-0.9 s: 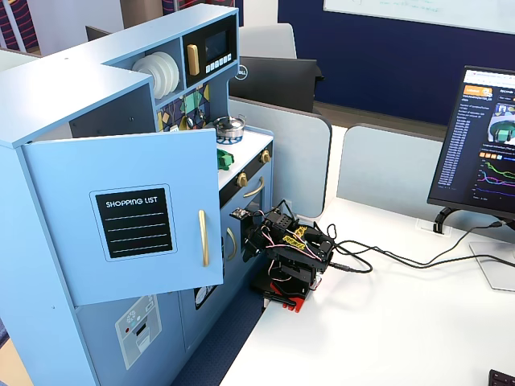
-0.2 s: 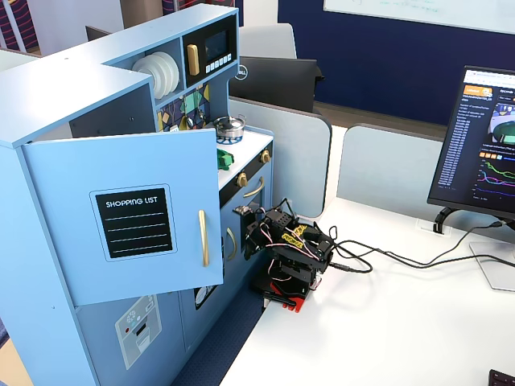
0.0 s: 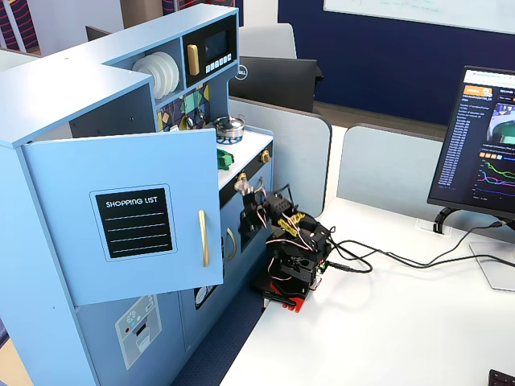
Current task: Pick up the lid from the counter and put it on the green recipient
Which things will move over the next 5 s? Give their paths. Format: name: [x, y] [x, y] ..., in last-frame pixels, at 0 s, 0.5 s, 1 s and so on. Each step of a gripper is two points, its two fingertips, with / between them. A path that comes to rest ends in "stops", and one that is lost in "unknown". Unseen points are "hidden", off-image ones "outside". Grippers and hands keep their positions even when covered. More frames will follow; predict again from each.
green lid with handle: [212, 156] [212, 156] [212, 156] [212, 156] [211, 156] [208, 154] [206, 149] [206, 135] [193, 131] [179, 134] hidden
black robot gripper: [241, 236]/[243, 234] [231, 166]/[233, 165] [220, 169]/[229, 166] [214, 166]/[227, 160] [210, 163]/[224, 155] [209, 160]/[220, 153] [210, 154]/[218, 148] [213, 139]/[220, 135] [204, 136]/[210, 131] [192, 143]/[198, 138] [189, 149]/[195, 144]

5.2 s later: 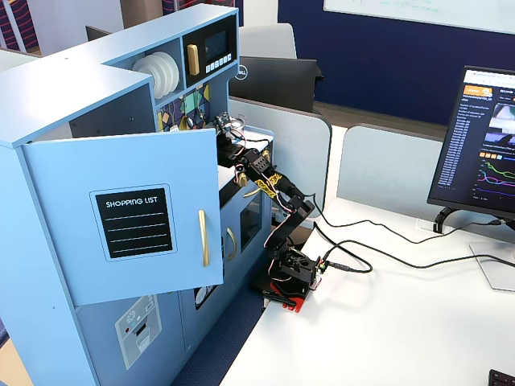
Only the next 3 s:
black robot gripper: [188, 152]/[194, 147] [183, 155]/[193, 148] [180, 157]/[192, 149] [183, 152]/[195, 145] [214, 169]/[225, 155] [230, 223]/[236, 216] [242, 266]/[245, 265]

